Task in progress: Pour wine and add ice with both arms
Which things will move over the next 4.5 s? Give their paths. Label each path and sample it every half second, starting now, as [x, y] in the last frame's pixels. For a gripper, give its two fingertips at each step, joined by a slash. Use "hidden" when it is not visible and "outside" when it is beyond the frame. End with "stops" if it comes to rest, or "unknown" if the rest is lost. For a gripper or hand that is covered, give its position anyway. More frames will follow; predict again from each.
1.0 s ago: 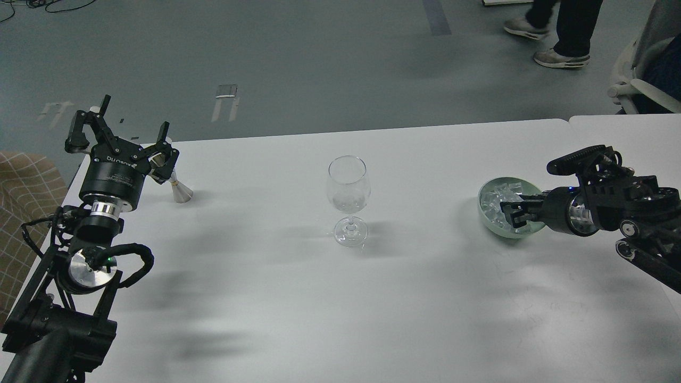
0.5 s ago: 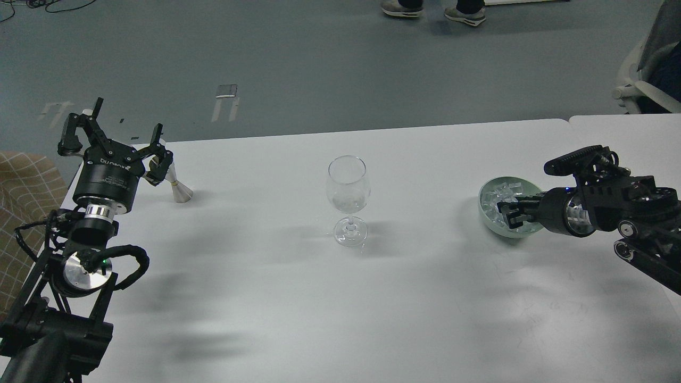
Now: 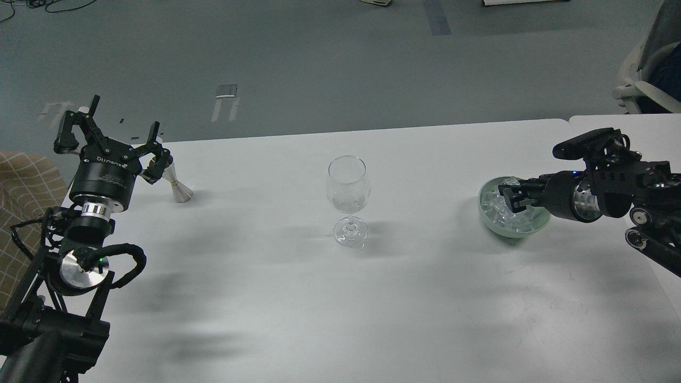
clear ice cube: [511, 183] [485, 128] [332, 114] [356, 128] [351, 143] [348, 153] [346, 197] stops
robot's left gripper: [96, 98]/[151, 122] [91, 96]/[147, 120] [85, 94]/[141, 118] [78, 93]/[136, 118] [77, 93]/[135, 118] [77, 94]/[135, 118] [76, 95]/[134, 119] [76, 94]/[134, 118] [65, 83]/[126, 107] [72, 90]/[131, 115]
robot's right gripper: [505, 189]/[507, 188] [476, 137]/[479, 136] [322, 126]/[325, 124] [348, 139]/[351, 137] [343, 155]/[346, 153] [338, 163]/[347, 156] [332, 167]/[356, 148] [327, 81]/[369, 64] outside outside/[543, 46]

